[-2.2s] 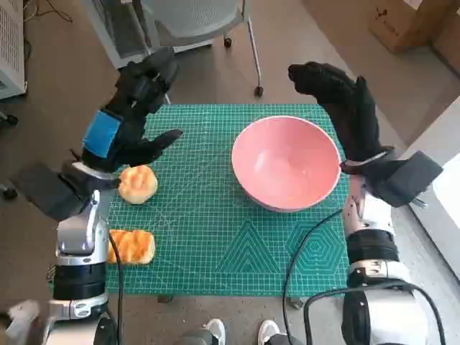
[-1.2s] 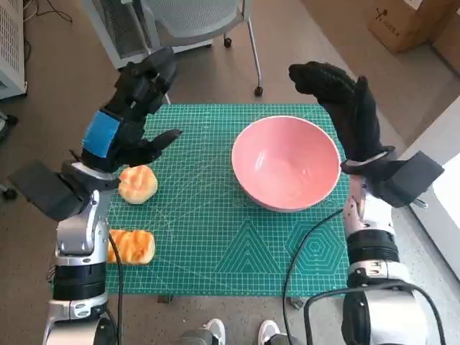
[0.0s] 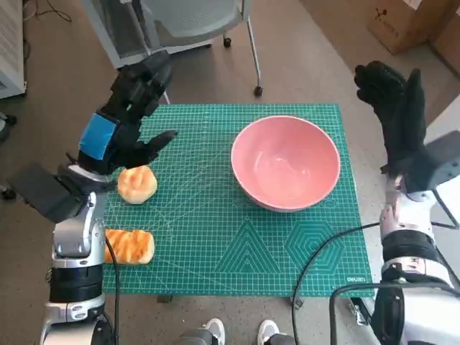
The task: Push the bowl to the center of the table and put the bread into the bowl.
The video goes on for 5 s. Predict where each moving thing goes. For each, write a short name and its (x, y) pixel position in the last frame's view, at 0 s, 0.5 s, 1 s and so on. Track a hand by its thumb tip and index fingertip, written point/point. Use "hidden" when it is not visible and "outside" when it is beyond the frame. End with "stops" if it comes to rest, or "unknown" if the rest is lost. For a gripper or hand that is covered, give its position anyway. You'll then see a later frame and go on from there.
pink bowl: (285, 163) (285, 163) (285, 163) (275, 167) (262, 171) (252, 175) (245, 178) (238, 182) stops
hand on the left: (176, 132)/(166, 52) (175, 134)/(166, 54) (173, 135)/(163, 56) (167, 143)/(155, 63) (160, 151)/(145, 72) (153, 156)/(136, 77) (146, 159)/(128, 80) (140, 161)/(119, 82) (134, 160)/(112, 80) (126, 190)/(118, 106) (120, 224)/(134, 139)
hand on the right: (416, 70)/(360, 69) (405, 89)/(361, 94) (385, 112)/(349, 120) (361, 116)/(327, 124) (337, 115)/(305, 123) (322, 110)/(290, 119) (314, 104)/(281, 114) (306, 97)/(272, 108) (343, 70)/(296, 75) (374, 58)/(308, 55) (384, 55)/(309, 48)

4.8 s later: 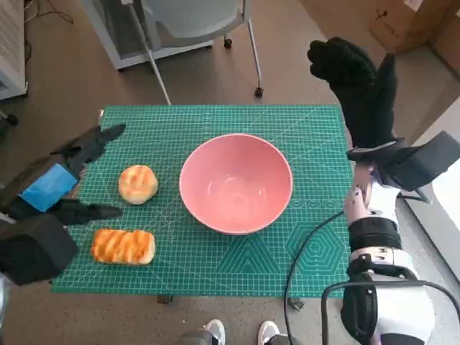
long striped bread: (123, 246) (123, 246) (123, 246) (123, 246) (123, 246) (123, 246) (122, 243) (122, 235) (131, 196) (173, 155) (221, 150)
hand on the left: (121, 212)/(124, 127) (119, 241)/(147, 157) (117, 259)/(152, 187) (119, 266)/(151, 203) (119, 267)/(148, 216) (122, 265)/(150, 221) (123, 263)/(149, 221) (122, 255)/(147, 217) (130, 216)/(158, 174) (168, 174)/(202, 134) (214, 169)/(251, 134)
hand on the right: (390, 55)/(313, 46) (375, 57)/(301, 50) (372, 55)/(298, 50) (369, 54)/(295, 50) (369, 54)/(295, 50) (370, 53)/(296, 50) (372, 52)/(297, 49) (373, 53)/(297, 49) (371, 54)/(296, 50) (374, 55)/(299, 51) (382, 61)/(307, 54)

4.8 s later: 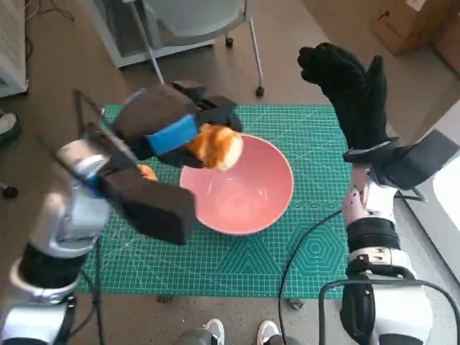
long striped bread: (208, 145) (241, 157) (236, 160) (231, 193) (234, 192) (239, 186) stops
hand on the left: (201, 165)/(239, 127) (233, 176)/(270, 144) (226, 178)/(263, 148) (224, 184)/(270, 141) (200, 190)/(242, 130) (164, 193)/(200, 123) (140, 197)/(168, 127) (134, 200)/(161, 138) (133, 201)/(160, 152) (133, 202)/(160, 163) (135, 201)/(160, 167)
hand on the right: (378, 57)/(303, 52) (387, 68)/(313, 58) (395, 70)/(321, 56) (387, 70)/(316, 58) (386, 70)/(314, 60) (385, 70)/(312, 61) (383, 68)/(309, 61) (382, 65)/(308, 59) (384, 63)/(309, 57) (386, 61)/(311, 56) (391, 61)/(315, 53)

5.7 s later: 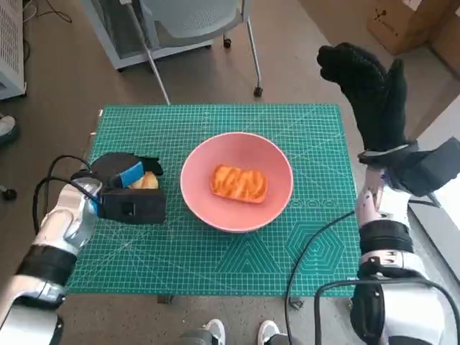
round bread bun: (140, 184) (144, 157) (157, 133) (208, 144) (236, 163) (231, 171) (236, 175) (234, 206) stops
hand on the left: (138, 200)/(161, 172) (140, 175)/(166, 146) (156, 154)/(182, 117) (201, 165)/(235, 130) (227, 182)/(263, 155) (223, 190)/(258, 161) (224, 191)/(268, 148) (219, 187)/(258, 132) (197, 159)/(217, 76) (168, 129)/(161, 35) (159, 119)/(146, 29)
hand on the right: (397, 61)/(322, 50) (393, 60)/(318, 52) (391, 61)/(315, 53) (389, 62)/(313, 54) (390, 68)/(316, 58) (395, 71)/(320, 60) (395, 71)/(322, 59) (387, 72)/(315, 60) (380, 70)/(305, 58) (378, 66)/(302, 56) (370, 62)/(293, 54)

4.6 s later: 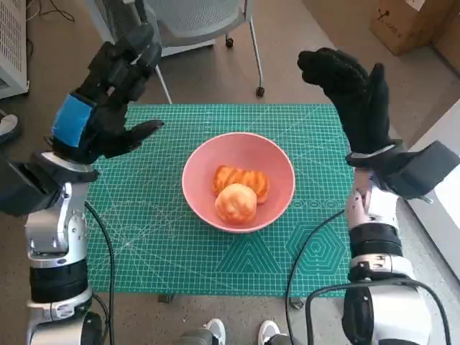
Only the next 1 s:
hand on the left: (162, 123)/(150, 27) (158, 119)/(145, 29) (156, 110)/(143, 19)
hand on the right: (378, 65)/(302, 55) (368, 62)/(291, 54) (371, 57)/(294, 50)

